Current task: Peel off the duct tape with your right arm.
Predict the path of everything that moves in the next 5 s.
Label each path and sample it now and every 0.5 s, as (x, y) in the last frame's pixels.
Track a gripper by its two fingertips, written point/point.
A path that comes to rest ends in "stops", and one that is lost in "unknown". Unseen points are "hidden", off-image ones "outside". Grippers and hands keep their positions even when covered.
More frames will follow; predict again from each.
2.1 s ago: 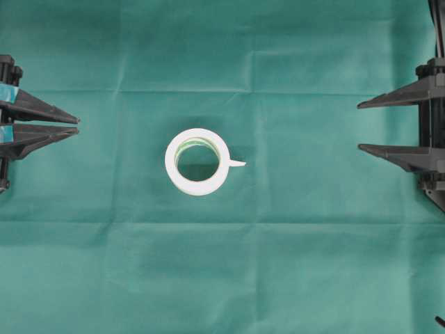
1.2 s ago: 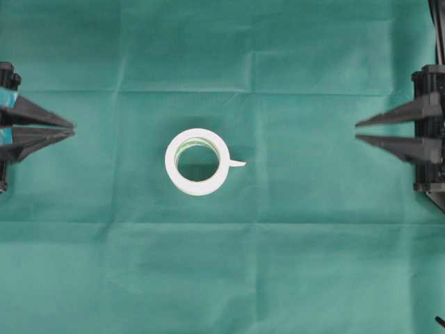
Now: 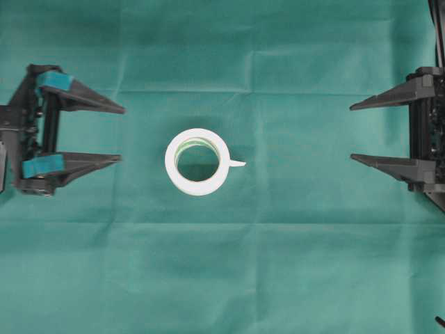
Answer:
robot's left gripper: (126, 107)/(121, 167) (170, 112)/(166, 172) (181, 139)/(175, 196) (186, 149)/(181, 203) (193, 156)/(189, 207) (200, 163)/(197, 211) (204, 167)/(201, 213) (203, 168)/(200, 212) (204, 175)/(203, 205) (203, 185)/(202, 194) (208, 183)/(207, 192)

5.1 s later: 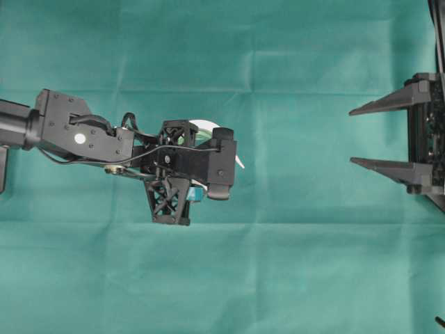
white duct tape roll: (200, 154) (209, 143) (216, 138) (220, 137) stops
robot's left gripper: (211, 182)/(210, 191) (222, 173)/(221, 184) (230, 167)/(228, 179) stops
robot's right gripper: (354, 164)/(350, 115) (354, 165)/(350, 115) (354, 164)/(350, 115) (330, 166)/(326, 118) (285, 167)/(282, 119) (263, 162)/(262, 115) (262, 135)/(262, 127) (263, 134)/(263, 128) (265, 133)/(265, 128) stops

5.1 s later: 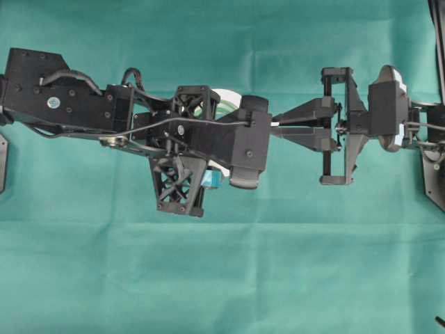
white duct tape roll: (220, 134) (220, 135) (220, 136) (220, 139) (222, 161) (241, 191) (266, 207) (289, 216) (299, 211) (299, 202) (300, 201)
robot's left gripper: (232, 166)/(230, 178) (232, 166)/(230, 178) (233, 166)/(231, 178) (234, 173)/(232, 184) (234, 196)/(231, 208) (244, 228)/(239, 240) (259, 255)/(251, 266) (279, 265)/(271, 275) (286, 265)/(277, 275) (279, 252)/(272, 263) (280, 251)/(273, 262)
robot's right gripper: (267, 131)/(267, 131) (266, 132)/(266, 131) (266, 132)/(266, 132) (267, 125)/(267, 125) (268, 114)/(268, 114) (260, 89)/(260, 88) (240, 78)/(240, 78) (234, 79)/(234, 79) (233, 80)/(233, 80) (230, 84)/(230, 84) (229, 86)/(229, 86)

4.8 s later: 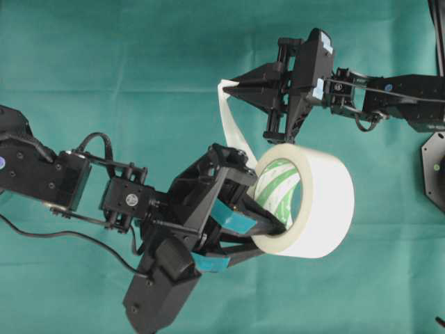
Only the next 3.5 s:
white duct tape roll: (300, 201) (300, 201) (278, 208) (255, 214) (232, 221) (210, 200) (195, 190) (188, 185)
robot's left gripper: (280, 251)/(273, 261) (280, 251)/(272, 262) (258, 255)/(251, 265) (233, 261)/(226, 272) (217, 256)/(210, 267) (203, 232)/(197, 242) (190, 220)/(185, 230) (182, 209)/(177, 218)
robot's right gripper: (229, 85)/(229, 85) (229, 86)/(229, 86) (230, 86)/(230, 86) (230, 86)/(230, 86) (232, 82)/(232, 82) (235, 78)/(235, 78) (235, 78)/(235, 78) (237, 81)/(237, 81)

